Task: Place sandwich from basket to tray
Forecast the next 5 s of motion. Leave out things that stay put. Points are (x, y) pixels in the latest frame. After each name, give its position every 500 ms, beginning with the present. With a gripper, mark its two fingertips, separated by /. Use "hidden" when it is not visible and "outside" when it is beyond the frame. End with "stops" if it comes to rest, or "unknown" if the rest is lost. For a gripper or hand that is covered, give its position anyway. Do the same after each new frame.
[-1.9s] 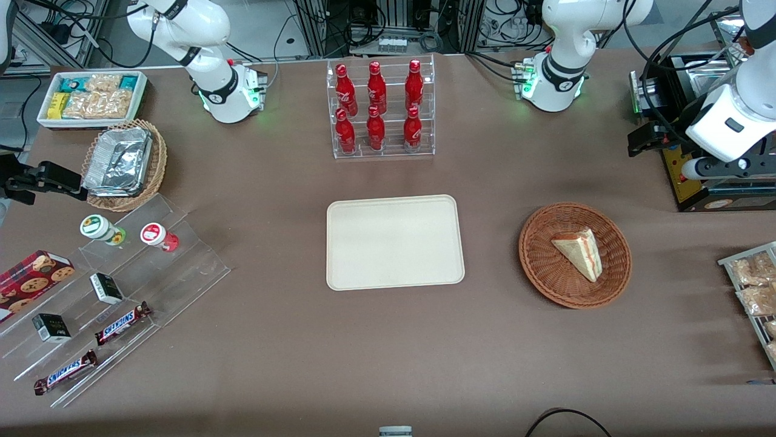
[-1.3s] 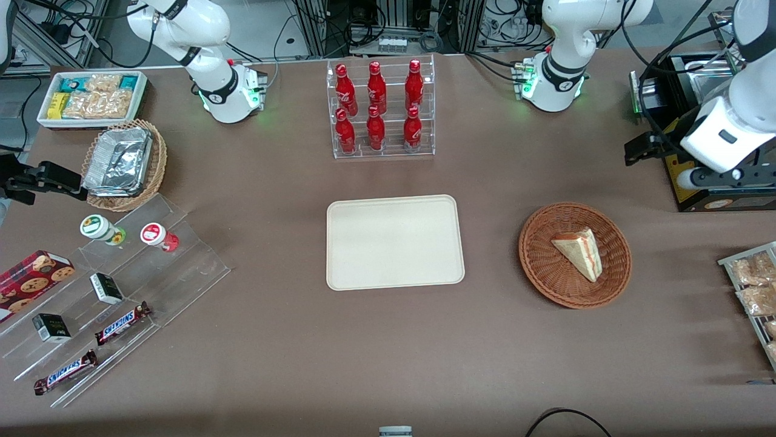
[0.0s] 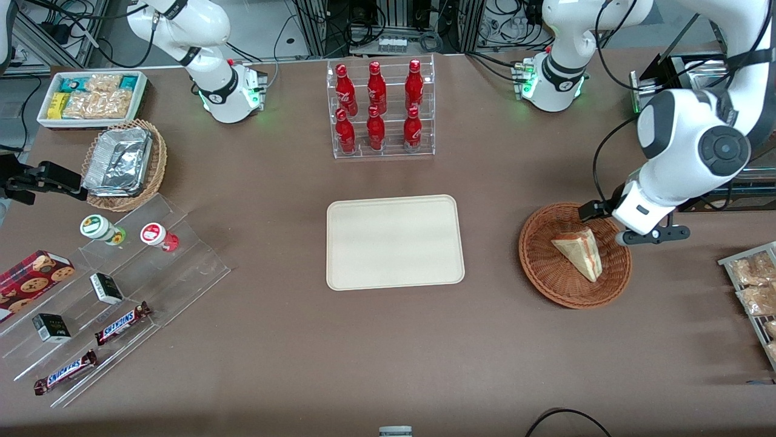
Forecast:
triangular sandwich: (580, 252) (580, 252) (580, 252) (580, 252) (580, 252) (580, 252) (580, 252) (582, 248) (553, 244) (506, 243) (457, 243)
gripper: (585, 219)/(622, 215) (579, 230)/(613, 223) (580, 239)/(609, 222) (578, 247)/(603, 226) (575, 251)/(599, 230) (570, 252)/(593, 232) (574, 246)/(583, 238) (581, 237)/(585, 234) (555, 231)/(560, 229) (500, 226)/(505, 224) (452, 225)/(457, 224)

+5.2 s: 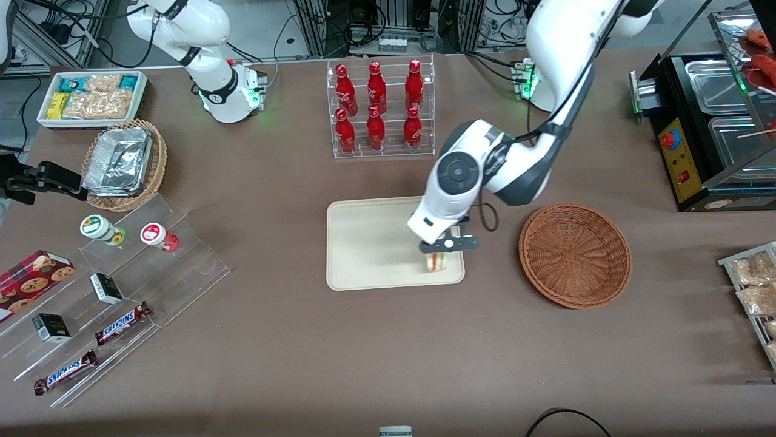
triangular sandwich: (435, 243) (412, 240) (405, 240) stops
gripper: (434, 227)/(439, 227) (412, 225)/(417, 225) (404, 223)/(409, 223) (398, 224)/(403, 224) (399, 226)/(404, 226) (392, 229)/(410, 226) (382, 231)/(414, 227) (390, 232)/(426, 227) (436, 246)/(474, 244) (508, 248)/(549, 245) (568, 235)/(611, 233)

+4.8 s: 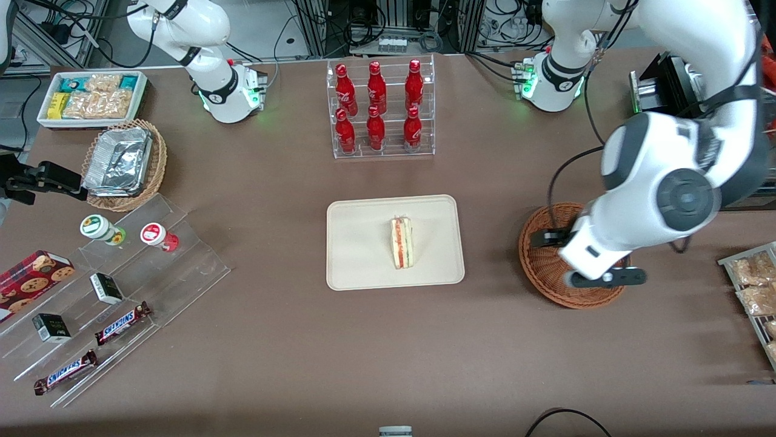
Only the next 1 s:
gripper: (538, 244)/(580, 241) (587, 216)/(630, 214) (606, 184)/(651, 181)

